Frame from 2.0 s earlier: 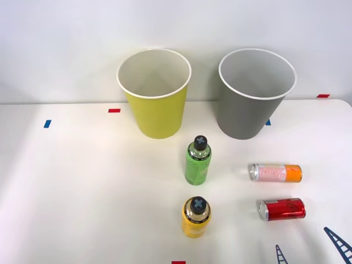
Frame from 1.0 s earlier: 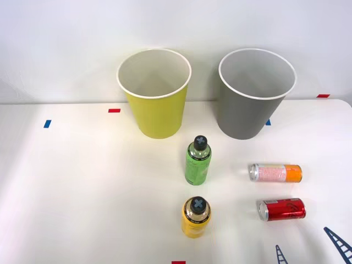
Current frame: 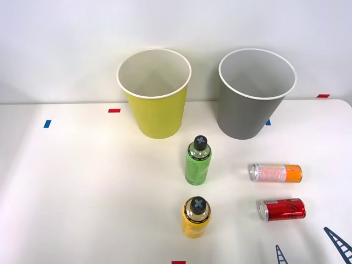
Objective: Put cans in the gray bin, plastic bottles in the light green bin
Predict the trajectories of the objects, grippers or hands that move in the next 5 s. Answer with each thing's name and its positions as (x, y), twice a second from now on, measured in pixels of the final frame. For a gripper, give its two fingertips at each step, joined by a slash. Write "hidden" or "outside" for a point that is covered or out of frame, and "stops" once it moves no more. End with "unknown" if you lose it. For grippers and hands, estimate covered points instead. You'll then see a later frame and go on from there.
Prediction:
gripper with blue fingers: (277, 245)/(325, 228) (277, 245)/(325, 228) (277, 245)/(325, 228) (277, 245)/(325, 228) (277, 245)/(325, 228) (278, 244)/(326, 228) (282, 238)/(330, 229) (296, 222)/(342, 225) (305, 221)/(344, 243) (299, 219)/(328, 254) (292, 208)/(310, 254)

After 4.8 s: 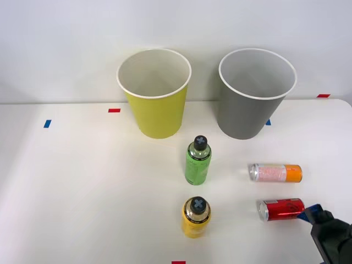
red soda can: (282, 210) (282, 210) (282, 210) (282, 210) (282, 210) (287, 213) (301, 221) (327, 217) (324, 187) (313, 143) (301, 100)
gripper with blue fingers: (297, 217)/(319, 262) (285, 194)/(297, 241) (285, 193)/(299, 238) (281, 192)/(296, 235) (278, 193)/(292, 227) (283, 199)/(295, 223) (297, 208)/(311, 226) (315, 201)/(337, 213) (309, 173)/(339, 180) (299, 129)/(332, 135) (288, 85)/(322, 92)

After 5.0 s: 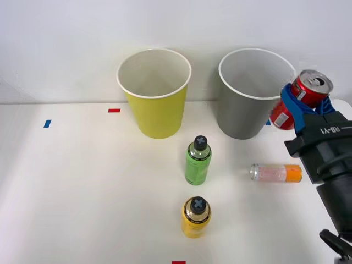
red soda can: (301, 100) (288, 58) (275, 50) (263, 45) (262, 44) hidden hidden hidden hidden hidden hidden
gripper with blue fingers: (288, 85)/(322, 92) (277, 45)/(306, 50) (265, 39)/(292, 42) (253, 35)/(278, 37) (249, 33)/(277, 32) (240, 35)/(279, 26) (255, 44)/(298, 34) (301, 85)/(340, 86) (325, 129)/(351, 132) (337, 155)/(351, 158) (335, 171)/(351, 174)

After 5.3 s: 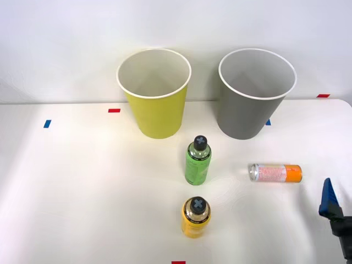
gripper with blue fingers: (328, 178)/(351, 182) (316, 197)/(351, 201) (310, 217)/(350, 221) (293, 218)/(339, 222) (286, 218)/(331, 221) (289, 221)/(335, 224) stops

